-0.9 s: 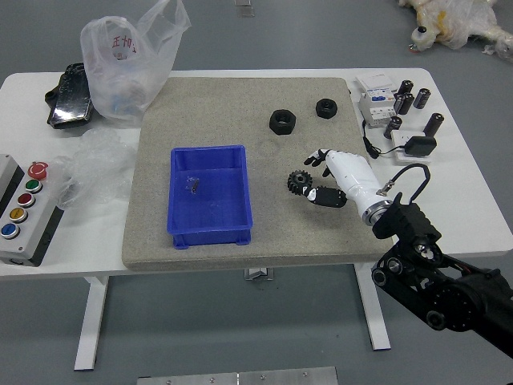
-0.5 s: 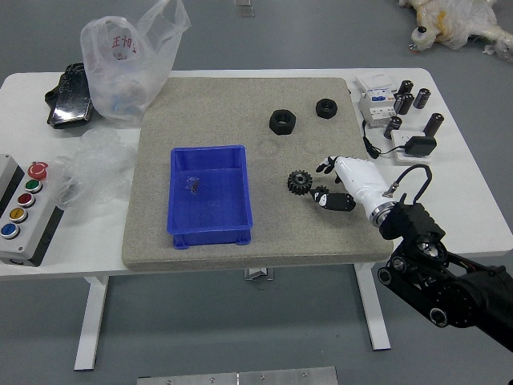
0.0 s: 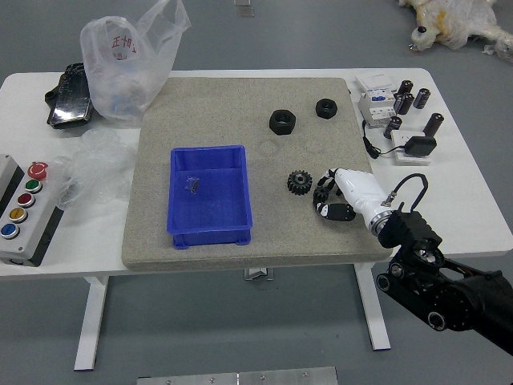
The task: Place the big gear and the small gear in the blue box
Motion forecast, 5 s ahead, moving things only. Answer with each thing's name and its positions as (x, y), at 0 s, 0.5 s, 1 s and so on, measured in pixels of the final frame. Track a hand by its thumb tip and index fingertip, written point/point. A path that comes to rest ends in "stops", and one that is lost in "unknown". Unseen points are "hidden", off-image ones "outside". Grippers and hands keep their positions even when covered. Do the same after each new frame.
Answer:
small black gear: (321, 195) (319, 185) (220, 171) (201, 201) (187, 221) (193, 229) stops
big black gear: (300, 182) (300, 182) hidden (300, 182) hidden (300, 182) (300, 182) (298, 183) (265, 172) (196, 191) (201, 209)
blue plastic box: (209, 196) (209, 196) (209, 196) (209, 196) (199, 197) stops
white and black robot hand: (316, 203)/(320, 184) (314, 194)/(316, 176) (216, 184)/(214, 161) (199, 214)/(194, 191) (215, 182)/(212, 126) (293, 177)/(303, 128) (287, 195)/(300, 154) (289, 199)/(298, 167) (260, 187)/(264, 157) (196, 210)/(192, 172) (200, 206)/(192, 155)

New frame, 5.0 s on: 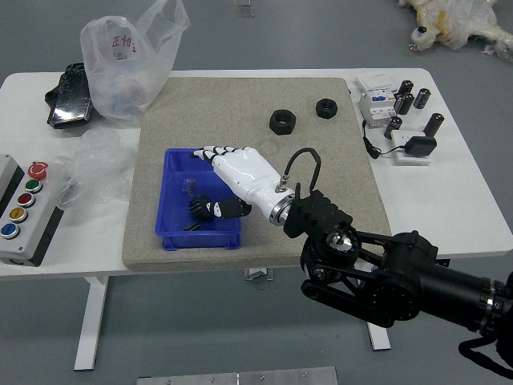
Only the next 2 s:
big black gear: (201, 209) (185, 191) (192, 193) stops
white and black robot hand: (200, 206)/(192, 155) (220, 160)/(229, 99) (328, 127)/(337, 92) (421, 132)/(401, 95) (451, 126)/(422, 91)

